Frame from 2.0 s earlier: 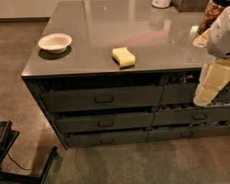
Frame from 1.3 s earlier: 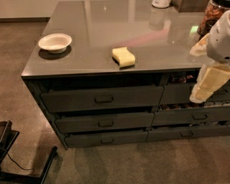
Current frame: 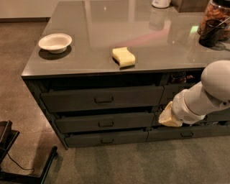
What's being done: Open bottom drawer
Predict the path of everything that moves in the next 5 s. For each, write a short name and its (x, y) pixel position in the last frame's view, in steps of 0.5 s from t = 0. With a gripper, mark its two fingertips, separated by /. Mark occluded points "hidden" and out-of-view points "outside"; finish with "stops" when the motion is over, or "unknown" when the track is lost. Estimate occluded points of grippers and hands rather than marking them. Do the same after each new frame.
white robot gripper with yellow fingers: (160, 119)/(159, 122) (159, 120)/(159, 124) (157, 127)/(156, 131) (147, 131)/(146, 134) (143, 136)/(143, 139) (142, 140)/(141, 143) (138, 143)/(138, 146) (132, 144)/(131, 147) (128, 145)/(128, 148) (126, 146)/(126, 149) (124, 147)/(124, 150)

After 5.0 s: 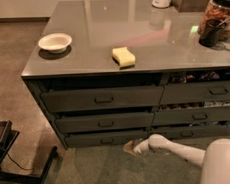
white robot gripper with yellow fingers: (124, 147)/(124, 150) (122, 143)/(121, 154) (123, 139)/(121, 157) (123, 135)/(120, 158) (122, 134)/(119, 157) (122, 131)/(119, 158) (122, 129)/(119, 157) (121, 129)/(118, 156) (120, 130)/(117, 155) (119, 130)/(117, 153) (118, 132)/(116, 149)

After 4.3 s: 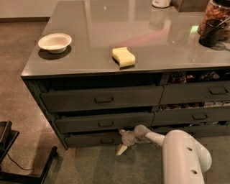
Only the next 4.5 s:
dark gray drawer with metal handle: (106, 138) (106, 139) (106, 140) (106, 141) (106, 142) (106, 143) (106, 145) stops
white robot gripper with yellow fingers: (120, 130)/(117, 155) (118, 131)/(116, 150) (117, 133)/(116, 146) (116, 135)/(115, 143) (116, 136)/(115, 145) (116, 139)/(115, 148) (116, 142)/(116, 150) (116, 145)/(116, 153) stops

